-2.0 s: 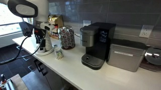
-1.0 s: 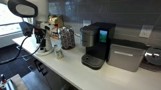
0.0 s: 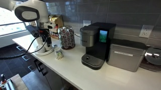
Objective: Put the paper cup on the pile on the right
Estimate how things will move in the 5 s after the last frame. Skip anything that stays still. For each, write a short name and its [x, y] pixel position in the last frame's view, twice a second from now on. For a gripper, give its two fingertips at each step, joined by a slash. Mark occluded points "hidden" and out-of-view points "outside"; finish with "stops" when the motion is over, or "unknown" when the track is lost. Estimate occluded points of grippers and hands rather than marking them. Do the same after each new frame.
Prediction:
patterned paper cup: [59, 53] [59, 53] [59, 53] [59, 53] [59, 53] [59, 53] [59, 53] [59, 53] [59, 54] [57, 50] [54, 43]
gripper: [49, 47]/[44, 42] [53, 45]/[48, 41] [55, 45]/[50, 42] [55, 44]/[50, 42] [55, 45]/[50, 42] [56, 47]/[51, 44] [59, 49]/[53, 47] [60, 50]/[54, 48] [60, 51]/[55, 49] [59, 51]/[56, 49] [56, 41]/[52, 40]

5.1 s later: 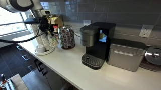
patterned paper cup: [53, 41] [49, 35] [47, 24] [38, 11] [31, 7] [28, 8] [30, 9] [32, 8] [33, 9] stops
gripper: [53, 37]/[49, 36] [49, 31]/[44, 31] [47, 18]/[41, 20] [37, 3]/[31, 6] outside/[21, 0] [28, 1]/[20, 2] [29, 1]/[22, 3] [31, 1]/[24, 3] [33, 2]/[26, 4] stops

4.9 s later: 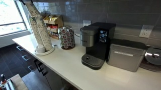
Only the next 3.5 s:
patterned paper cup: [33, 10] [34, 10] [35, 10] [38, 17] [39, 20] stops
gripper: [33, 3]/[26, 5] [34, 3]/[27, 5] [35, 4]/[29, 6] [37, 4]/[29, 6] [36, 0]/[26, 3] outside outside outside

